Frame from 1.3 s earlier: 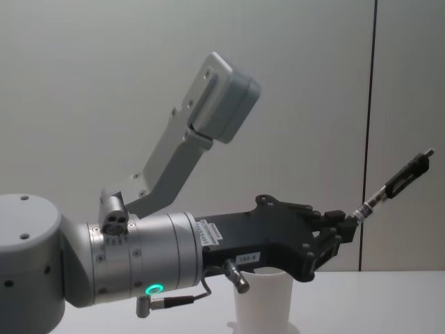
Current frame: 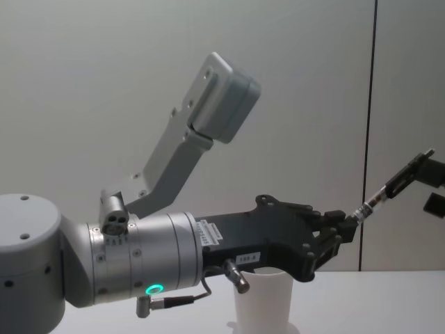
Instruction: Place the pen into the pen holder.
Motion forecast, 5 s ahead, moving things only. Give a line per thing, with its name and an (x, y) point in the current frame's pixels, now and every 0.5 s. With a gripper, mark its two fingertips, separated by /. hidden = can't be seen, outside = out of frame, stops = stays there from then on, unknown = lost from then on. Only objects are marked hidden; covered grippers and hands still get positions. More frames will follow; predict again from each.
black and clear pen: (374, 202) (374, 202) (374, 202) (374, 202) (374, 202) (375, 198) (376, 195) (377, 191) (376, 184) (369, 172) (363, 160)
left gripper: (343, 216)/(356, 225) (343, 216)/(356, 225) (343, 216)/(356, 225) (343, 216)/(356, 225) (343, 216)/(356, 225) (344, 214)/(357, 223) (337, 210)/(365, 234) (331, 205)/(374, 245) (327, 202)/(379, 252) stops
right gripper: (419, 168)/(427, 202) (407, 168)/(417, 201) (396, 167)/(407, 200) (389, 167)/(399, 197) (394, 167)/(398, 181) (405, 161)/(407, 170) (407, 157)/(409, 166) (409, 153)/(411, 161) (406, 146)/(408, 153) (397, 134)/(400, 140) (387, 122)/(391, 127)

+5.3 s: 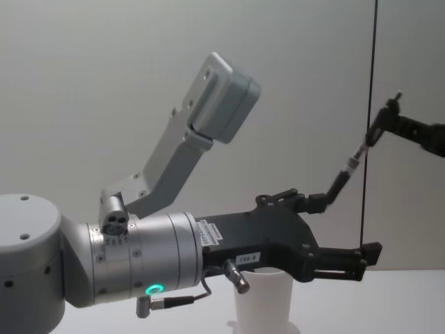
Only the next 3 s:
black and clear pen: (359, 153) (333, 161) (309, 171) (292, 188) (287, 209) (276, 269) (274, 282)
right gripper: (382, 115)/(386, 120) (350, 125)/(355, 129) (321, 136)/(326, 139) (301, 154)/(306, 155) (288, 169)/(299, 169) (278, 175)/(297, 172) (286, 167)/(313, 164)

